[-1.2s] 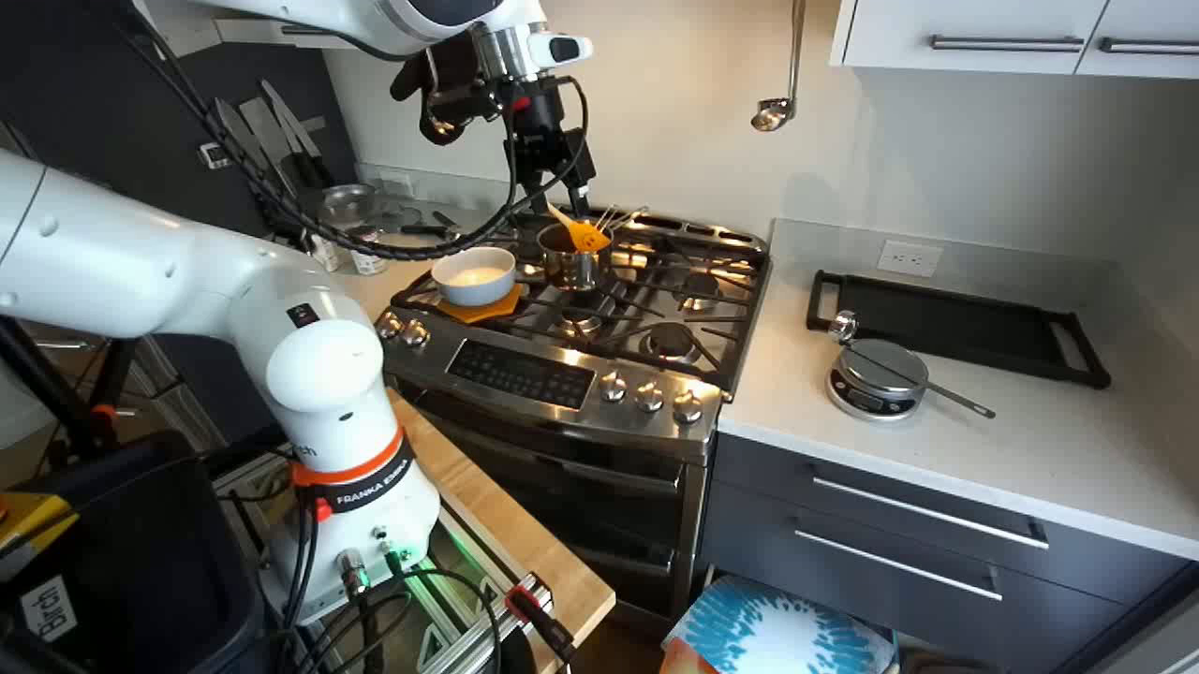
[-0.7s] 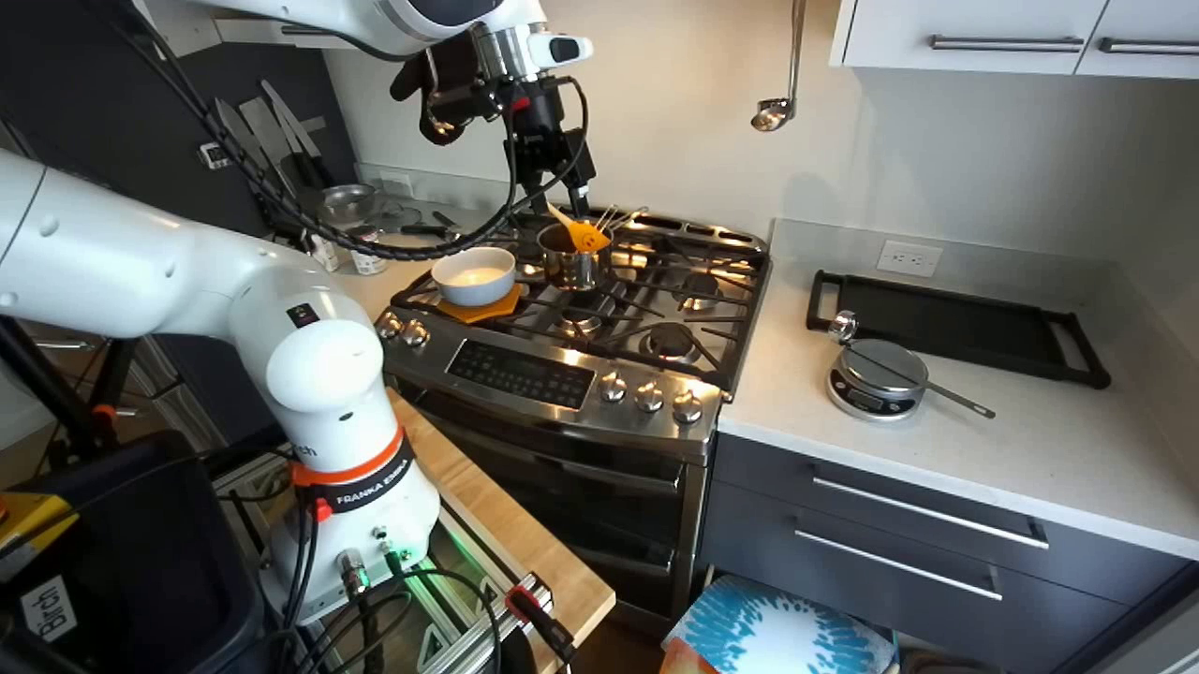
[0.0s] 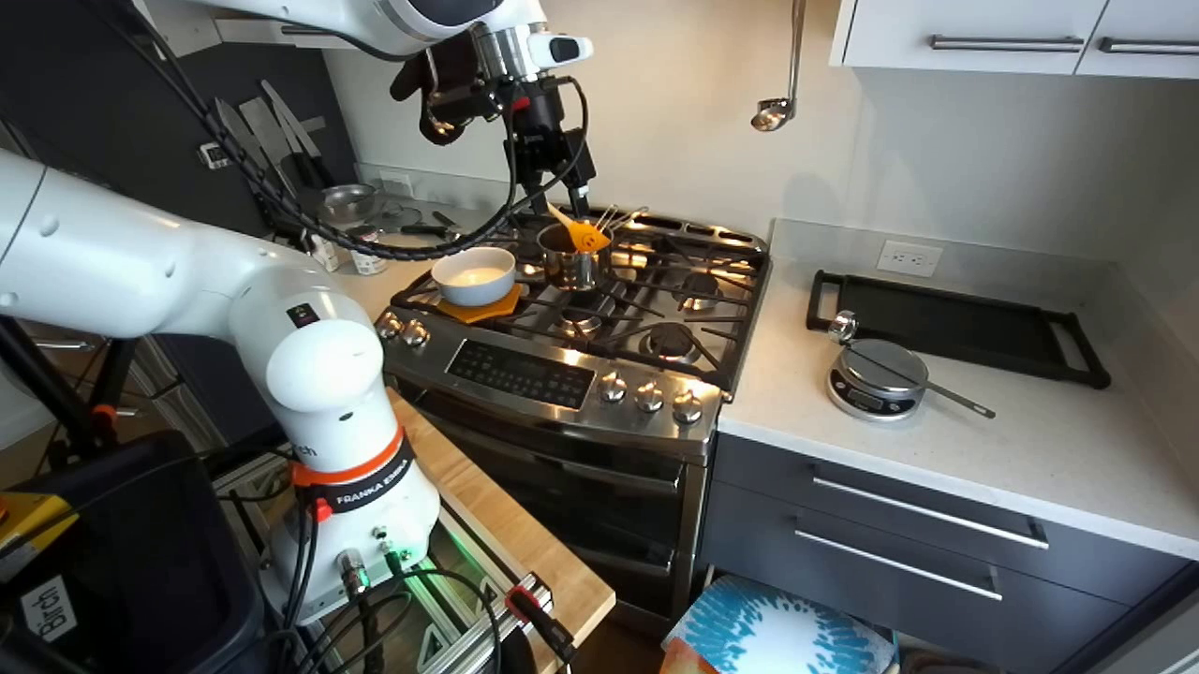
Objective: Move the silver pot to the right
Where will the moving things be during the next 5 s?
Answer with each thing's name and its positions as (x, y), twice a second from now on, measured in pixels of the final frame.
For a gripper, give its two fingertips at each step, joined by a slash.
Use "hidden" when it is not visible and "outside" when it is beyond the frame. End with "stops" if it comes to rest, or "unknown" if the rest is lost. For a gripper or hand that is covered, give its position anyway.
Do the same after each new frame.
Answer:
gripper: (585, 216)/(546, 215) (585, 216)/(546, 215) (588, 218)/(551, 216) (624, 235)/(588, 225) (629, 241)/(594, 230) (634, 252)/(601, 240) (620, 251)/(589, 240) (605, 268)/(586, 261) (597, 271)/(593, 269) (603, 266)/(601, 266) (623, 268)/(621, 267)

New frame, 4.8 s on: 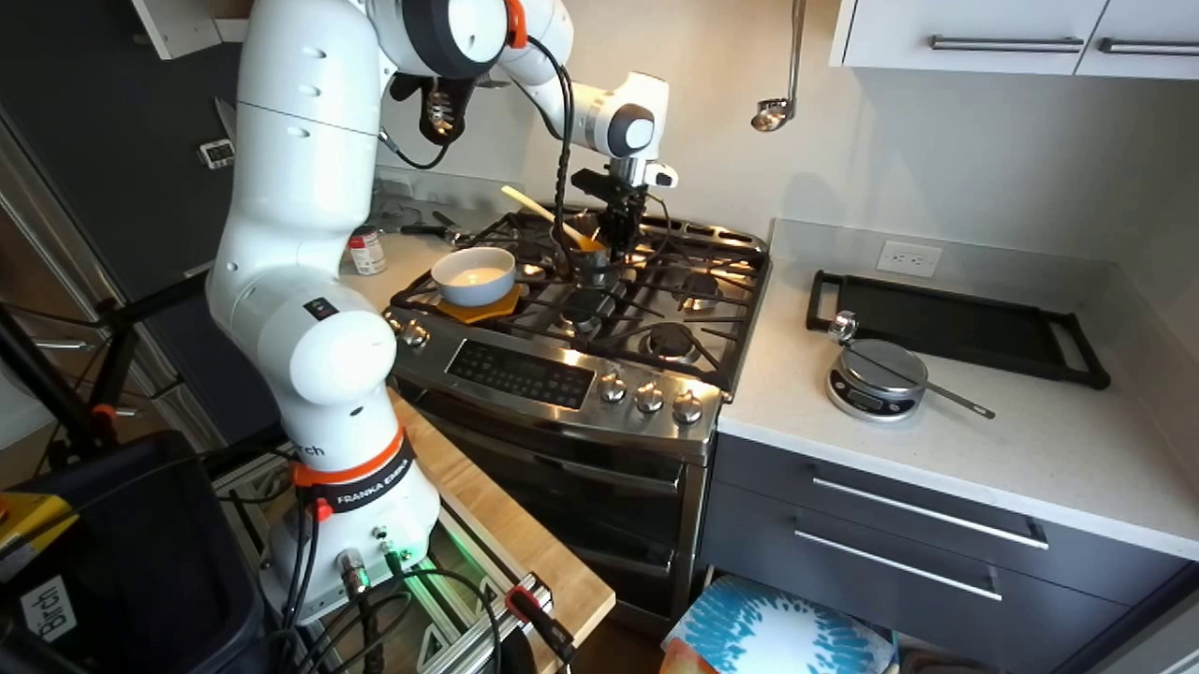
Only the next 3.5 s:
silver pot: (588, 253) (598, 269) (639, 288) (650, 297) (663, 301) stops
orange spatula with wooden handle: (560, 223) (570, 235) (601, 253) (613, 261) (628, 264) (636, 267) stops
gripper: (617, 265)/(615, 264) (628, 281)/(627, 280) (662, 301)/(660, 300) (669, 309)/(668, 308) (691, 315)/(690, 314) (698, 312)/(689, 304) (683, 293)/(655, 275) (615, 242)/(572, 241)

